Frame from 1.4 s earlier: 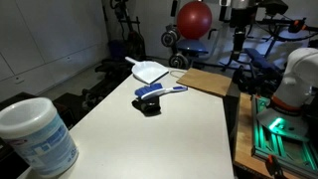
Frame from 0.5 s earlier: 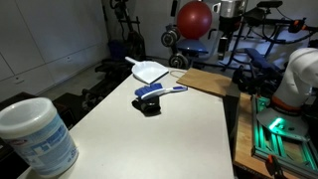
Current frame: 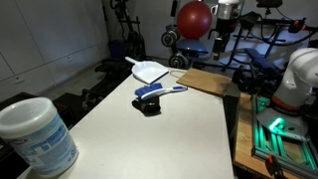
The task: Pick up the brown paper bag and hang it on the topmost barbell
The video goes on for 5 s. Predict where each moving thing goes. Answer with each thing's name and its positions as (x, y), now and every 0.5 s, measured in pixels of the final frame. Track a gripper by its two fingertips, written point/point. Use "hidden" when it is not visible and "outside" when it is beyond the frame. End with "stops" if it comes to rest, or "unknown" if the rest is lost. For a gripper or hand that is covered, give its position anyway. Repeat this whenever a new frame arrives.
brown paper bag: (205, 82) (205, 82) (205, 82) (205, 82) (205, 82) (205, 82) (205, 82) (205, 81) (205, 77) (201, 67) (202, 53)
gripper: (221, 52)/(215, 59) (205, 52)/(197, 56) (192, 61)/(184, 64) (185, 68)/(178, 71) (182, 72)/(175, 75) (179, 75)/(175, 77) (177, 77)/(177, 77) (179, 74)/(178, 74) (182, 63)/(182, 63) (186, 45)/(186, 45) (194, 26)/(193, 26)

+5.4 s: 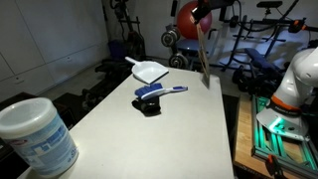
brown paper bag: (203, 50) (203, 43) (203, 35) (197, 37) (193, 40) (189, 43) (184, 46) (178, 50) (176, 52) (173, 55) (167, 57)
gripper: (196, 24)/(196, 24) (199, 13)/(198, 13) (204, 6)/(203, 6) (200, 11)/(200, 11) (199, 14)/(198, 14) (196, 18)/(196, 17) (190, 22)/(190, 22) (184, 28)/(184, 28) (182, 29)/(181, 29) (179, 31)/(179, 31) (173, 35)/(173, 35)

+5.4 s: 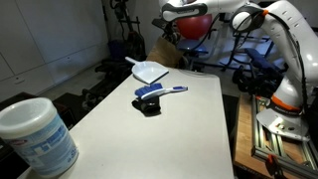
brown paper bag: (162, 58) (159, 58) (156, 60) (158, 63) (160, 69) (163, 70) (164, 70) stops
gripper: (170, 37)/(170, 37) (166, 38)/(166, 38) (165, 39)/(164, 39) (165, 39)/(165, 39) (166, 39)/(164, 37) (168, 34)/(163, 29) (169, 31)/(162, 25) (175, 28)/(164, 25) (180, 25)/(169, 25) (180, 19)/(168, 23) (181, 16)/(170, 23)

